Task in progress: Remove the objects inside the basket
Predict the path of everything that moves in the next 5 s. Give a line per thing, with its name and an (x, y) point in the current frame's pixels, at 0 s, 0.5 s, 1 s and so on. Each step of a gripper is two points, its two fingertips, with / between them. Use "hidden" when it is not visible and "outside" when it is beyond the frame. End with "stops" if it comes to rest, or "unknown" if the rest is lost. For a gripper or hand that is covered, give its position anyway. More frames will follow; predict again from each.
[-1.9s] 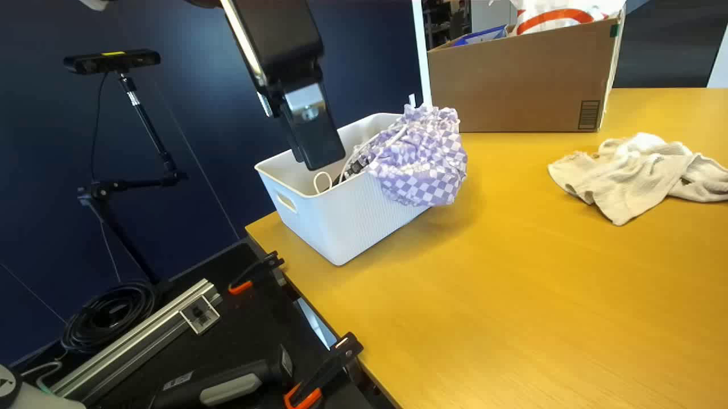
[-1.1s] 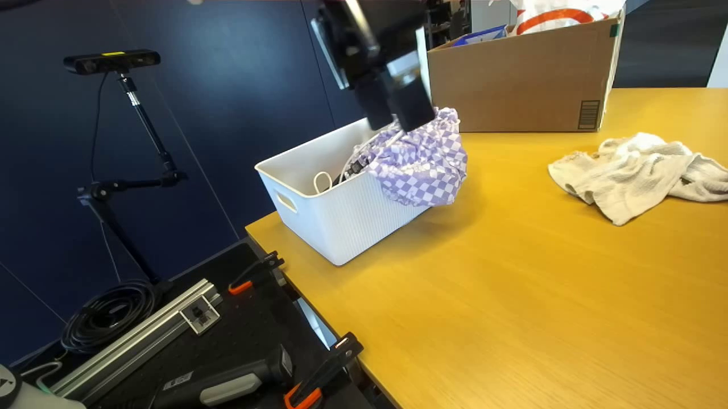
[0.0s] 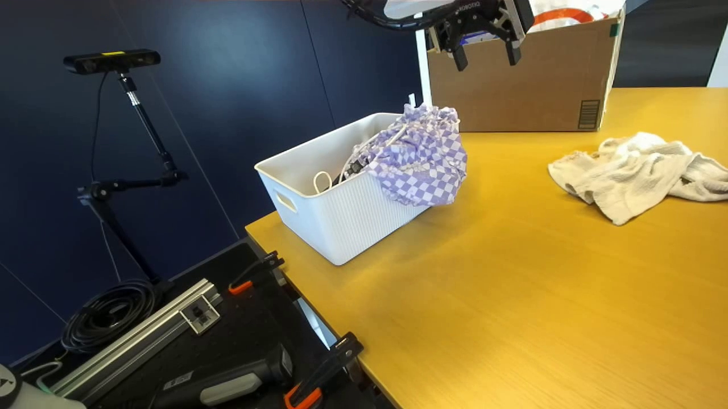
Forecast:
purple checkered cloth: (414, 158) (414, 158) (414, 158) (414, 158) (414, 158) (412, 158) (413, 154) (433, 126) (483, 87) (622, 122) (716, 163)
gripper: (515, 62)/(467, 69) (463, 63)/(422, 69) (454, 98)/(413, 101) (459, 112)/(418, 116) (456, 118)/(431, 121) (448, 116)/(443, 116) (450, 100)/(449, 100) (471, 19)/(469, 19) outside outside outside

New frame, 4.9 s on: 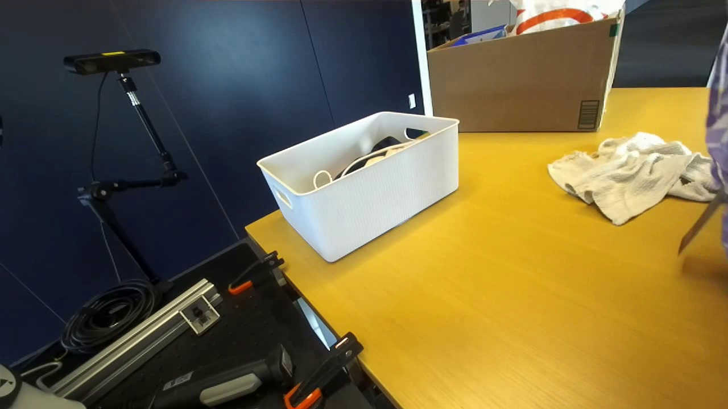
purple checkered cloth: (723, 148) (695, 203) (666, 258) (654, 281) stops
gripper: outside outside outside (686, 193)/(682, 192) (676, 191)/(624, 183) (671, 22)/(575, 46) outside/(465, 8) outside outside (389, 18)/(348, 34) (374, 97)/(337, 107)

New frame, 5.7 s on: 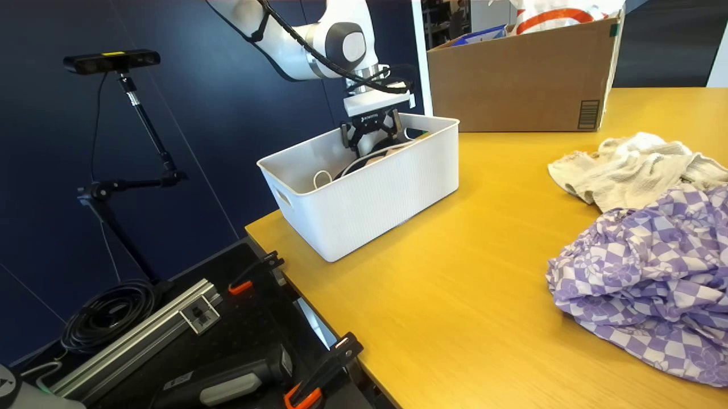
dark navy garment: (365, 167) (365, 167) (365, 167) (365, 155) (370, 117) (403, 70) (439, 23) (415, 42) (506, 77) (477, 134) (492, 169)
gripper: (391, 148)/(360, 157) (388, 150)/(371, 155) (380, 155)/(379, 155) (376, 124)/(374, 124) (378, 51)/(376, 52) outside outside outside outside (459, 15)/(456, 16) (492, 72)/(489, 73)

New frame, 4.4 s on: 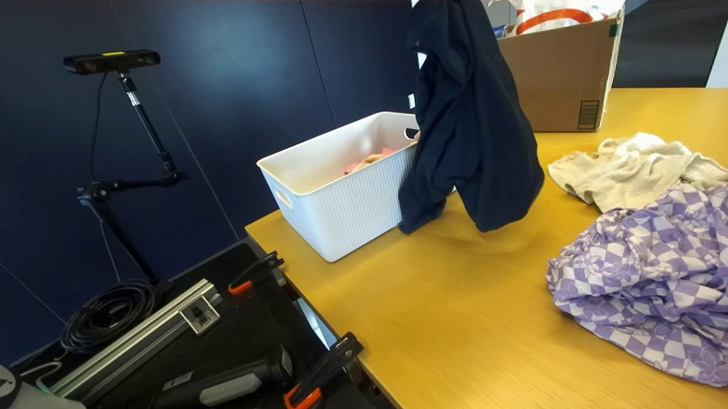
dark navy garment: (473, 127) (490, 163) (494, 185) (496, 206) (498, 227) stops
gripper: outside/(453, 1) (485, 62)/(483, 62) (482, 118)/(480, 118) (467, 186)/(466, 186) (487, 201)/(473, 197) (519, 90)/(471, 94) (429, 18)/(387, 27) (395, 87)/(361, 85) (385, 137)/(355, 130) (370, 154)/(343, 146) (376, 163)/(350, 158)

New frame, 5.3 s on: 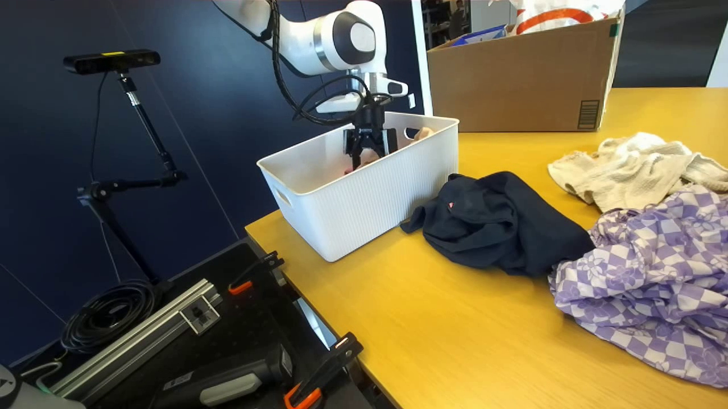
pale pink garment: (396, 160) (396, 160) (394, 156) (395, 133) (402, 98) (408, 96) (332, 159) (329, 170) (362, 170) (406, 188) (410, 210)
gripper: (384, 175)/(359, 172) (382, 177)/(367, 176) (378, 165)/(376, 165) (390, 106)/(388, 106) (401, 18)/(399, 20) outside outside outside outside outside/(377, 2) (369, 61)/(367, 62)

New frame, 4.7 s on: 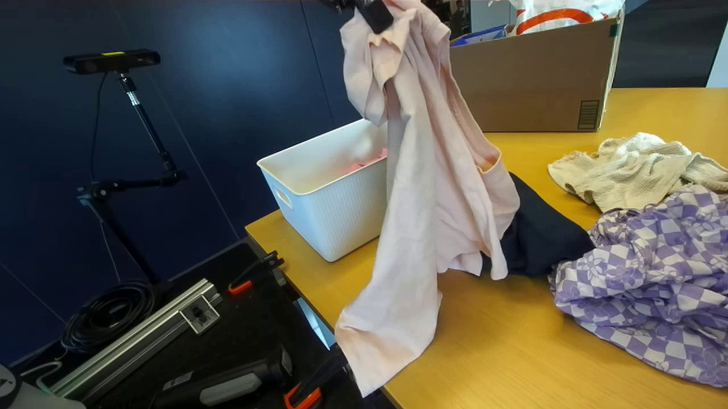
pale pink garment: (423, 195) (404, 218) (397, 243) (398, 269) (398, 282) stops
gripper: (387, 27)/(385, 30) (354, 76)/(352, 76) (329, 149)/(327, 148) (365, 207)/(363, 205) (396, 239)/(394, 237) (402, 237)/(386, 225) (415, 146)/(380, 138) (427, 16)/(385, 32) (402, 90)/(366, 93) (400, 123)/(366, 124) (398, 142)/(366, 140)

